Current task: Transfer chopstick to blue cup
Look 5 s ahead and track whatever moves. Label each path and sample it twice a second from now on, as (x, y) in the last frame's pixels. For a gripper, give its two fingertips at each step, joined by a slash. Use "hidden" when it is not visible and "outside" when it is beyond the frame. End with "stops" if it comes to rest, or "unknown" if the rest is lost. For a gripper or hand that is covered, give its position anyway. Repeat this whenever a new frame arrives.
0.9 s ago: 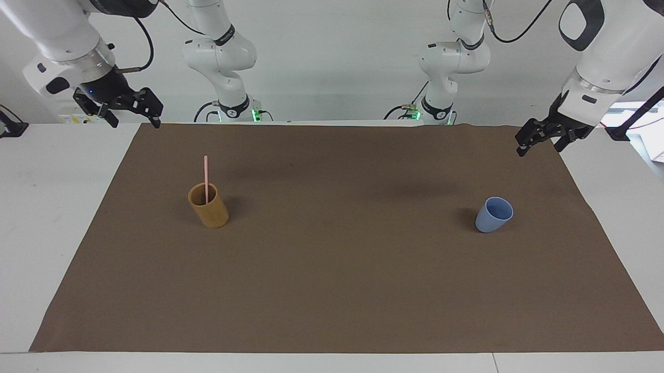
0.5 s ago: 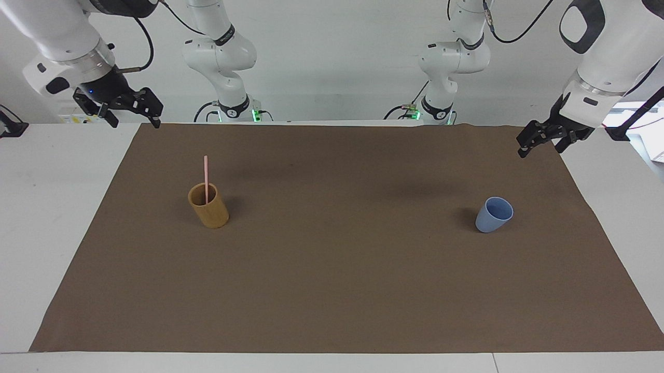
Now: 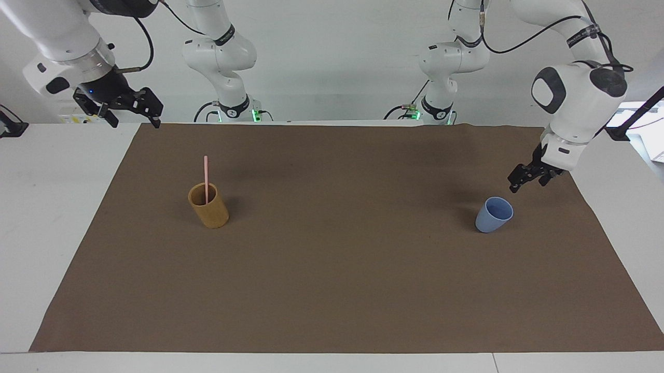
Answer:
blue cup: (494, 214) (494, 214) (459, 215) (391, 210) (372, 207) stops
pink chopstick: (206, 188) (206, 188) (206, 188) (206, 188) (206, 188) (206, 188) (206, 188) (206, 188) (207, 188) (207, 189) (190, 153)
robot's left gripper: (517, 189)/(544, 182) (500, 204)/(519, 199) (484, 213)/(485, 213) (387, 201)/(388, 201) (380, 202)/(401, 196) (455, 185)/(483, 175) (529, 159)/(560, 152) stops
robot's right gripper: (118, 125)/(157, 126) (118, 125)/(157, 126) (118, 125)/(157, 126) (118, 125)/(157, 126) (118, 125)/(157, 126) (133, 133)/(171, 131) (187, 165)/(218, 164) (192, 171)/(214, 171) (200, 171)/(213, 171) (205, 170)/(207, 170) (181, 122)/(184, 121)

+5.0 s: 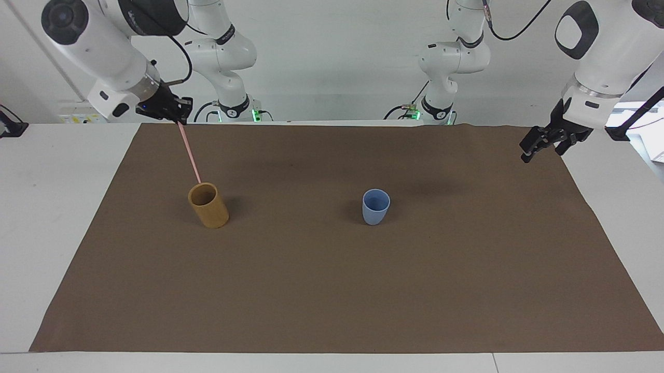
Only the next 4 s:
pink chopstick: (189, 150) (267, 133) (346, 152) (365, 165) (367, 179) (366, 190) stops
robot's right gripper: (181, 118)/(184, 117) (257, 107)/(260, 106) (342, 129)/(345, 128) (354, 141)/(357, 140) (356, 157)/(359, 156) (344, 162)/(361, 157) (268, 172)/(304, 165) (139, 141)/(180, 138) (111, 109)/(153, 109)

